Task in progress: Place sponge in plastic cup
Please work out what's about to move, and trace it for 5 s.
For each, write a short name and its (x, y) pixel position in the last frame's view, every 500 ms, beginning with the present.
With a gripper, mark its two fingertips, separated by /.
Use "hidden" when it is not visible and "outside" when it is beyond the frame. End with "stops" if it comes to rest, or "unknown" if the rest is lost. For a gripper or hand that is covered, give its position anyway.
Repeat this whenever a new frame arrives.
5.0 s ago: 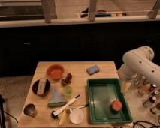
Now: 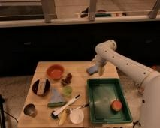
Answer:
robot's right gripper: (100, 76)/(93, 64) (100, 76)/(93, 64) (101, 76)/(93, 64) (101, 76)/(93, 64) (101, 75)/(93, 64) (100, 75)/(92, 64) (100, 76)/(92, 65) (100, 76)/(91, 65) (99, 76)/(90, 66) stops

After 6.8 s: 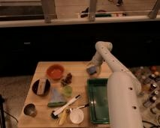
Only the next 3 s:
robot's right gripper: (98, 76)/(88, 67) (97, 76)/(87, 67) (97, 76)/(88, 67) (97, 77)/(90, 69) (96, 73)/(93, 71) (95, 71)/(94, 70) (94, 71)/(93, 70)

